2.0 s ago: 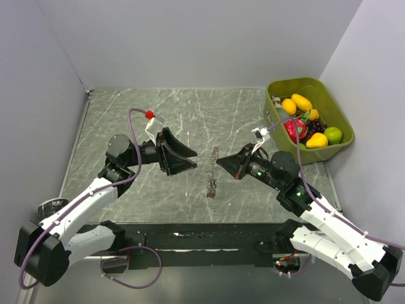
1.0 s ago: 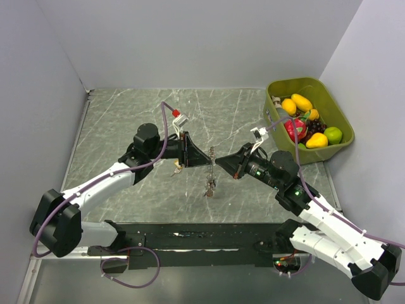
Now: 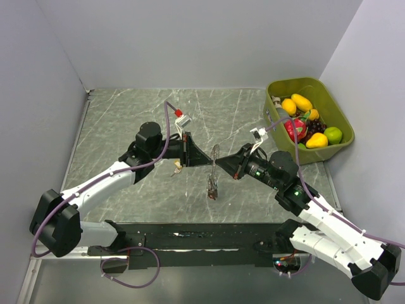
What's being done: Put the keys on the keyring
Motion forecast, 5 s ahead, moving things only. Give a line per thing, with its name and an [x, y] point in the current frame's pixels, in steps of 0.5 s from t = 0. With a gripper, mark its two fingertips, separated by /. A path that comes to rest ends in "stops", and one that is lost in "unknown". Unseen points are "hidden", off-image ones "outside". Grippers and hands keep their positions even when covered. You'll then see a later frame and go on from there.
large metal keyring with keys: [214, 172] [209, 177] [208, 171] [209, 172] [210, 170] [211, 172] [212, 179] [213, 178] [211, 183] [210, 183] [208, 178]
robot's left gripper: [212, 162]/[212, 162] [210, 167]/[210, 167] [208, 164]/[208, 164] [208, 164]/[208, 164] [210, 163]/[210, 163] [210, 164]/[210, 164] [205, 154]/[212, 164] [209, 161]/[210, 167] [211, 165]/[212, 169] stops
robot's right gripper: [216, 160]/[216, 160] [218, 159]/[223, 155] [211, 166]/[215, 163] [209, 167]/[214, 164] [210, 165]/[211, 164] [212, 166]/[212, 166] [214, 168]/[214, 168] [214, 169]/[214, 169] [214, 169]/[214, 169] [214, 169]/[214, 169] [227, 171]/[236, 156]

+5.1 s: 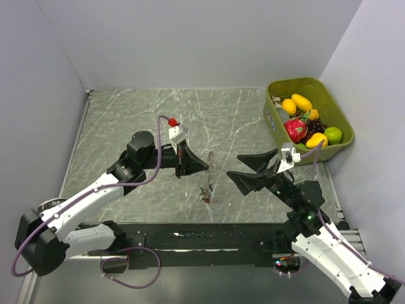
large metal keyring with keys: [208, 177] [199, 181] [191, 178] [177, 164] [149, 154] [141, 152] stops
key with yellow tag: [177, 167] hidden hidden [177, 167] [177, 167] [177, 167] [177, 167] [177, 167] [176, 168] [178, 172] [184, 177]
robot's left gripper: [208, 167]/[208, 167] [197, 170]/[197, 170] [193, 169]/[193, 169] [173, 149]/[173, 149] [142, 142]/[142, 142] [136, 141]/[136, 141] stops
robot's right gripper: [227, 170]/[237, 155] [222, 169]/[233, 156] [220, 169]/[231, 157] [217, 169]/[229, 158] [207, 161]/[222, 153] [195, 158]/[213, 153] [180, 159]/[193, 155] [177, 165]/[187, 162] [175, 168]/[182, 166] [186, 172]/[186, 172] [200, 176]/[200, 176]

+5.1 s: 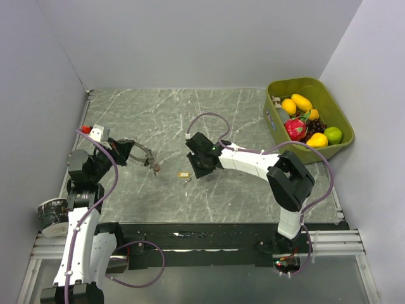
large metal keyring with keys: [141, 155] [138, 151] [141, 153] [144, 154] [143, 153] [144, 154] [163, 167] [175, 183] [181, 186] [188, 187] [196, 174]
key with yellow tag: [185, 177] [184, 177] [184, 177] [185, 177] [190, 172] [196, 168] [209, 168] [210, 169] [210, 170] [210, 172] [205, 175]
robot's left gripper: [133, 141]/[133, 141] [133, 141]/[133, 141] [134, 141]/[134, 141] [134, 142]/[134, 142] [135, 141]/[135, 141] [139, 142]/[139, 142] [159, 155]/[159, 155] [174, 177]/[174, 177] [184, 147]/[184, 147] [191, 165]/[191, 165] [193, 166]/[193, 166]
robot's right gripper: [197, 177]/[200, 175] [189, 178]/[196, 177] [189, 178]/[194, 178] [189, 177]/[190, 177] [192, 176]/[192, 176] [199, 163]/[199, 163] [211, 162]/[211, 162] [211, 163]/[211, 163] [214, 163]/[214, 163] [212, 167]/[212, 167] [205, 166]/[205, 166]

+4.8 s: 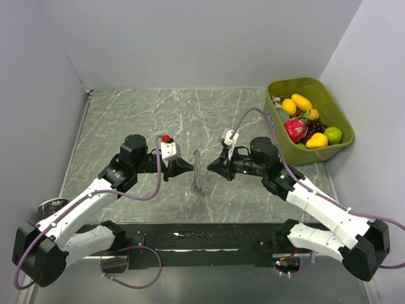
large metal keyring with keys: [197, 172] [193, 179] [192, 176] [197, 174] [194, 186] [195, 182] [196, 179] [197, 182] [193, 183] [195, 187] [199, 191]
key with yellow tag: [207, 174] [201, 175] [197, 177] [194, 175] [197, 174] [198, 174] [199, 175] [196, 177] [198, 185] [197, 187] [198, 188]
robot's left gripper: [193, 168]/[193, 168] [192, 166]/[192, 166] [192, 167]/[192, 167] [193, 168]/[193, 168] [193, 169]/[193, 169] [193, 167]/[193, 167] [193, 167]/[193, 167] [193, 169]/[193, 169] [195, 177]/[195, 177] stops
robot's right gripper: [207, 167]/[207, 167] [201, 168]/[201, 168] [198, 171]/[198, 171] [196, 169]/[196, 169] [197, 166]/[197, 166] [197, 166]/[197, 166] [199, 167]/[199, 167] [202, 175]/[209, 159] [201, 180]/[202, 168] [198, 181]/[198, 174] [197, 178]/[197, 177]

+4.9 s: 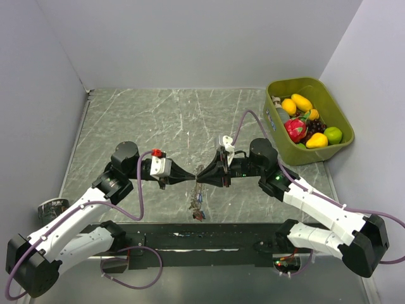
large metal keyring with keys: [199, 192] [197, 183] [203, 180] [203, 190] [201, 189] [203, 182] [198, 192] [200, 185] [200, 187] [199, 189] [202, 181]
key with yellow tag: [198, 189] [200, 186] [206, 185] [204, 188] [203, 188] [203, 189] [200, 188] [201, 184] [201, 186] [203, 185] [209, 181]
robot's left gripper: [195, 178]/[195, 178] [196, 175]/[195, 177] [195, 167]/[195, 182] [198, 174]/[197, 181] [200, 179]/[200, 180] [201, 178]/[201, 178] [198, 177]/[198, 177] [198, 175]/[198, 175] [199, 177]/[199, 177] [198, 178]/[198, 178] [199, 166]/[199, 178]
robot's right gripper: [197, 179]/[197, 176] [198, 175]/[198, 175] [204, 174]/[204, 174] [202, 179]/[202, 179] [201, 179]/[201, 179] [200, 183]/[202, 175] [207, 178]/[210, 166] [204, 184]/[205, 174] [198, 181]/[198, 175] [199, 176]/[199, 176] [202, 172]/[202, 172]

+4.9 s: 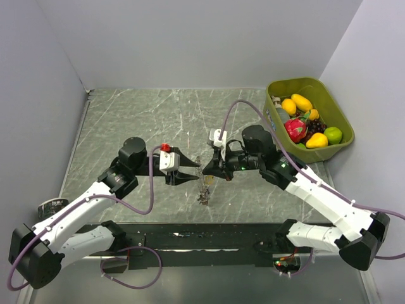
large metal keyring with keys: [202, 181] [204, 187] [201, 189] [201, 191] [201, 190] [202, 187] [199, 178] [195, 174] [195, 177] stops
key with yellow tag: [209, 181] [209, 184] [207, 186] [207, 186] [206, 186] [204, 183] [198, 176] [197, 172] [198, 172] stops
robot's left gripper: [199, 166]/[199, 177] [199, 171]/[199, 179] [201, 176]/[200, 180] [201, 178]/[201, 178] [202, 180]/[202, 180] [202, 178]/[202, 178] [196, 167]/[196, 167] stops
robot's right gripper: [202, 172]/[202, 172] [203, 177]/[203, 177] [201, 177]/[201, 177] [201, 178]/[201, 178] [201, 178]/[201, 178] [204, 177]/[208, 163] [208, 178]/[209, 169] [201, 178]/[203, 167] [197, 176]/[200, 165] [197, 170]/[197, 170] [198, 171]/[198, 171]

